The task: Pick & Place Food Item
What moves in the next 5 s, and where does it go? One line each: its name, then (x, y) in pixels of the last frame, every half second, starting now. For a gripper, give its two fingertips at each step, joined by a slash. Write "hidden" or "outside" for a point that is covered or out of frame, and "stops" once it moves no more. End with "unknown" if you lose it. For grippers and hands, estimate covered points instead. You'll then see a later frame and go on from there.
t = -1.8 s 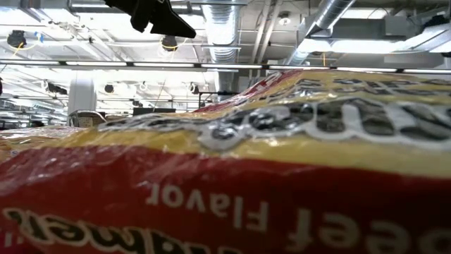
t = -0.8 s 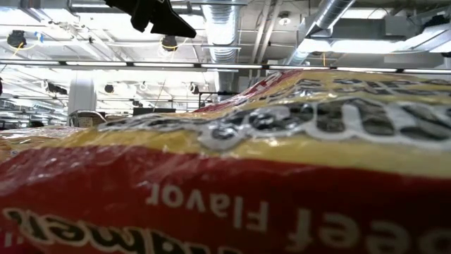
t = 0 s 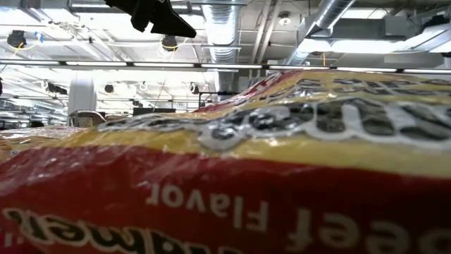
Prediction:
lime chili shrimp ramen packet: (46, 178) (46, 178) (46, 178) (46, 178) (46, 178) (46, 178) (46, 178) (46, 178) (47, 178) (54, 177) (53, 156)
robot's left gripper: (194, 32)/(194, 35) (194, 32)/(194, 35) (197, 28)/(194, 29) (185, 6)/(176, 4) (188, 6)/(174, 4) (93, 53)/(51, 36) outside outside outside outside outside
robot's right gripper: outside outside (420, 50)/(416, 52) (391, 59)/(388, 59) (375, 63)/(373, 62) (377, 62)/(374, 61) stops

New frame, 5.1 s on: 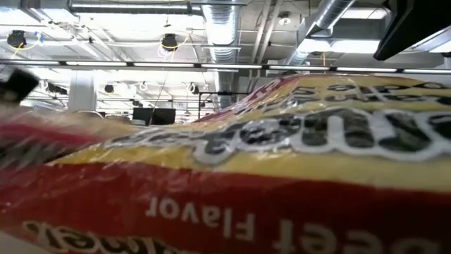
lime chili shrimp ramen packet: (53, 150) (162, 62) (256, 41) (250, 61) (262, 53) (265, 49) (268, 42) (267, 42) (269, 47) (269, 55) (299, 51)
robot's left gripper: outside (85, 66)/(85, 66) (185, 38)/(185, 38) (188, 47)/(188, 47) (207, 45)/(207, 45) (210, 36)/(210, 36) (212, 30)/(212, 30) (212, 29)/(212, 29) (217, 32)/(216, 32) (214, 38)/(215, 44) (193, 15)/(198, 28)
robot's right gripper: (378, 59)/(374, 58) (364, 49)/(361, 48) (339, 15)/(336, 15) outside outside/(275, 6) (272, 3)/(265, 16) (273, 0)/(265, 14) (270, 3)/(266, 10) (270, 5)/(269, 6) (270, 6)/(270, 6) (289, 1)/(289, 1)

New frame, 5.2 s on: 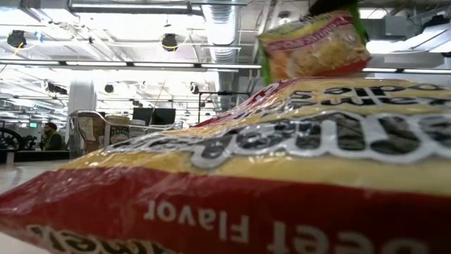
lime chili shrimp ramen packet: (314, 47) (341, 66) (363, 79) hidden hidden hidden hidden hidden hidden hidden hidden
robot's right gripper: (311, 14)/(311, 14) (338, 37)/(338, 37) (355, 52)/(355, 52) (366, 61)/(366, 61) (358, 80)/(358, 80) (343, 91)/(343, 91) (342, 100)/(342, 100) (346, 106)/(346, 106) (341, 105)/(342, 104) (329, 92)/(337, 90) (335, 64)/(338, 64)

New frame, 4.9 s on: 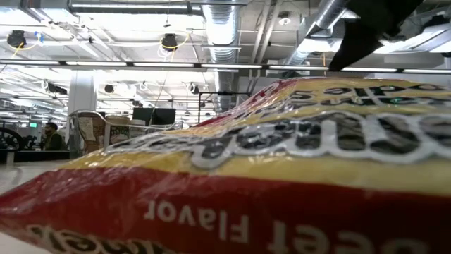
robot's right gripper: (331, 69)/(335, 68) (365, 41)/(357, 46) outside outside/(448, 11) outside outside/(448, 77) outside/(439, 90) outside/(420, 114) outside/(447, 117) outside outside

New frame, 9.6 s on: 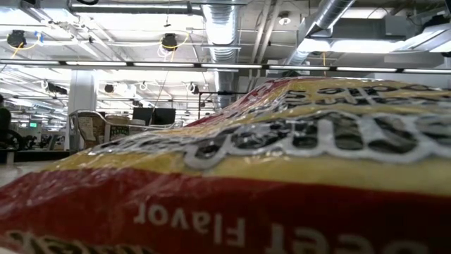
red smoked paprika tin: hidden hidden (175, 10) (146, 55) (118, 99) (82, 118) (59, 131) (60, 140) stops
robot's left gripper: outside outside outside/(178, 11) (180, 32)/(172, 47) (132, 91)/(110, 101) (110, 108)/(82, 112) (77, 125)/(45, 123) (86, 126)/(46, 126) (78, 92)/(25, 97) (58, 56)/(77, 46) (61, 83)/(92, 80)

